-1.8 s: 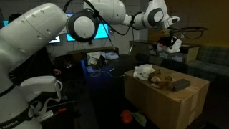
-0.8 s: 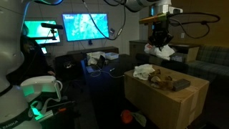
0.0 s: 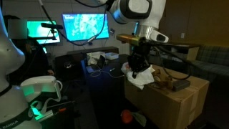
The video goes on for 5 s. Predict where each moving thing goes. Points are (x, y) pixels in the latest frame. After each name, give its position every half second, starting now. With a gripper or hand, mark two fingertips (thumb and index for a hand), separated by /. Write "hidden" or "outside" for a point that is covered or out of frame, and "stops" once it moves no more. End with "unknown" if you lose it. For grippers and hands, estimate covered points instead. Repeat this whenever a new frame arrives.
white plastic bag with red print: (138, 76) (118, 96) (115, 106) (122, 114) (132, 121) (136, 125) (137, 125) (137, 126) stops
hand on the right: (51, 71)/(54, 74) (51, 71)/(54, 74) (47, 71)/(50, 74) outside outside outside outside (46, 73)/(49, 75) outside outside outside
gripper: (134, 78)/(134, 78) (110, 99)/(110, 99) (107, 107)/(107, 106) (114, 115)/(113, 115) (126, 123)/(126, 122) outside/(129, 125) outside/(131, 120) outside/(125, 121) outside/(121, 128) outside outside

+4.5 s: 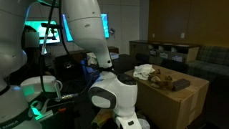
gripper: outside outside outside outside outside outside outside outside outside outside (135, 126)/(135, 125)

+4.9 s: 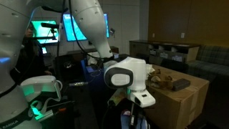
blue sponge: (133, 123) (135, 100) (137, 78) (140, 60) (145, 61) (147, 63) (151, 65) (155, 68) (159, 70) (161, 71) (161, 71)
hand (holding the controller) on the left: outside outside outside (57, 42)/(60, 44) (64, 45)/(67, 46) (67, 47)/(70, 49) (67, 48)/(70, 50) outside outside outside (44, 43)/(47, 43)
hand on the right: (48, 71)/(52, 74) outside outside outside outside outside outside outside (50, 67)/(53, 70) stops
gripper: outside (139, 100)/(139, 99) (139, 70)/(139, 69) (145, 64)/(144, 64) (151, 64)/(150, 64) (151, 64)/(150, 64) (156, 66)/(155, 66) (161, 69)/(160, 69) (164, 65)/(157, 66) (161, 52)/(151, 54) (151, 52)/(141, 52)

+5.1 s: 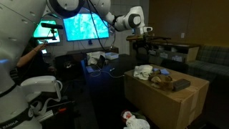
blue sponge: (161, 71) (161, 71) (161, 71) (161, 71) (161, 71) (160, 71) (154, 70) (149, 70) (145, 70) (140, 72) (139, 74)
white towel: (143, 72) (143, 72) (143, 72) (143, 72) (144, 73) (142, 72) (138, 70) (137, 65) (136, 59) (141, 52) (149, 49)
hand (holding the controller) on the left: (44, 43)/(47, 43) (47, 47)/(51, 48) (50, 50)/(54, 52) (51, 52)/(55, 53) (51, 51)/(54, 53) (48, 48)/(52, 50) (43, 43)/(47, 45) (40, 37)/(43, 38) (38, 31)/(41, 33) (41, 28)/(44, 30) (36, 27)/(40, 29)
gripper: (148, 55)/(139, 54) (144, 66)/(134, 65) (143, 70)/(135, 69) (143, 74)/(134, 72) (145, 76)/(137, 74) (142, 75)/(139, 74) (135, 71)/(134, 71) (134, 63)/(133, 63) (132, 54)/(131, 54) (138, 45)/(136, 45) (146, 43)/(145, 43)

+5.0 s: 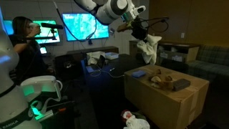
white towel: (149, 49) (141, 48) (125, 54) (116, 71) (109, 84) (108, 87) (110, 93) (109, 98) stops
hand (holding the controller) on the left: (36, 27)/(40, 29) (25, 24)/(29, 26) (20, 34)/(24, 36) (32, 45)/(35, 47) (41, 54)/(45, 55) (44, 54)/(48, 56) (42, 55)/(45, 56) (39, 58)/(42, 60) (37, 63)/(40, 64) (36, 66)/(39, 68) (37, 68)/(41, 70)
gripper: (146, 43)/(145, 43) (139, 42)/(137, 42) (123, 47)/(121, 47) (111, 65)/(109, 65) (106, 79)/(105, 78) (106, 80)/(105, 79) (110, 79)/(105, 78) (114, 81)/(106, 78) (117, 91)/(109, 88) (120, 100)/(113, 96) (121, 107)/(114, 102)

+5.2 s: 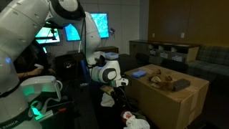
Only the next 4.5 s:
white plastic bag with red print: (136, 123) (136, 123) (137, 123) (137, 125) (137, 125) stops
red plush radish with green leaves: (132, 116) (132, 116) (132, 116) (132, 116) (132, 115) (132, 111) (132, 108) (125, 95) (121, 80) (124, 66)
hand (holding the controller) on the left: (38, 68)/(42, 70) (38, 70)/(42, 72) (38, 71)/(42, 72) (38, 71)/(42, 72) (36, 68)/(40, 69) (34, 62)/(38, 64) (31, 56)/(36, 58) (30, 48)/(35, 50) (31, 42)/(36, 43) (40, 40)/(44, 41)
gripper: (123, 109)/(116, 104) (127, 110)/(120, 105) (127, 114)/(120, 109) (126, 116)/(121, 111) (125, 114)/(123, 113) (126, 116)/(125, 115) (127, 107)/(126, 107) (120, 91)/(119, 90) (115, 76)/(115, 76) (119, 62)/(118, 62)

